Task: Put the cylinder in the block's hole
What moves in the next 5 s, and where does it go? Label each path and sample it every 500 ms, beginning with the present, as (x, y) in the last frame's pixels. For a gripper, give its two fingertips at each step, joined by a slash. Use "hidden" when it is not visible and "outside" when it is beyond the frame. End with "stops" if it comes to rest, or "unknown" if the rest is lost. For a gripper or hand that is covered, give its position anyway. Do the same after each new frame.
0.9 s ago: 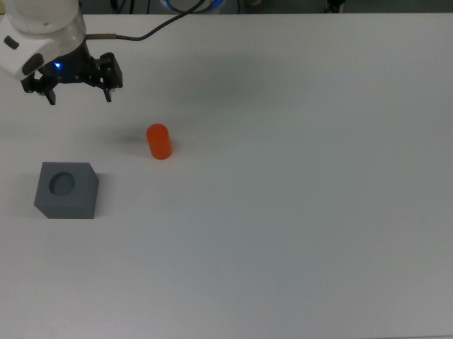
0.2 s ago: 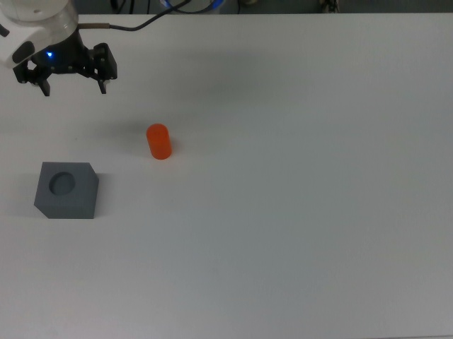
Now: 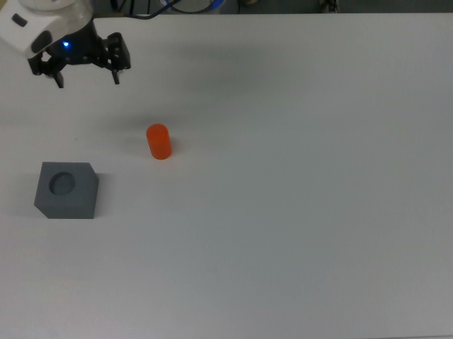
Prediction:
orange cylinder: (159, 141) (159, 141) (159, 141) (162, 140) (160, 139) (138, 135) (84, 136) (61, 169) (55, 172) (56, 175) (57, 177)
gripper: (64, 84)/(115, 81) (102, 91)/(149, 85) (133, 127)/(175, 118) (144, 137)/(180, 128) (152, 137)/(173, 132) (125, 126)/(149, 122) (65, 123)/(92, 123) (45, 162)/(71, 164) (38, 161)/(64, 163) (25, 157)/(64, 161) (15, 143)/(67, 147)

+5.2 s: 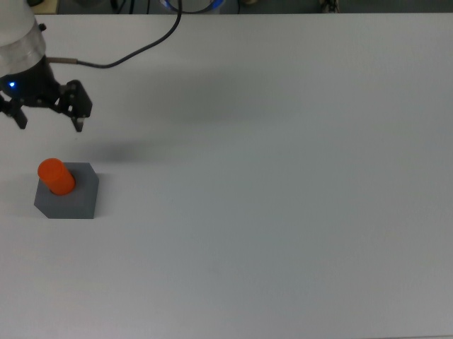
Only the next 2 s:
gripper: (27, 125)/(79, 128) (45, 114)/(98, 114) stops

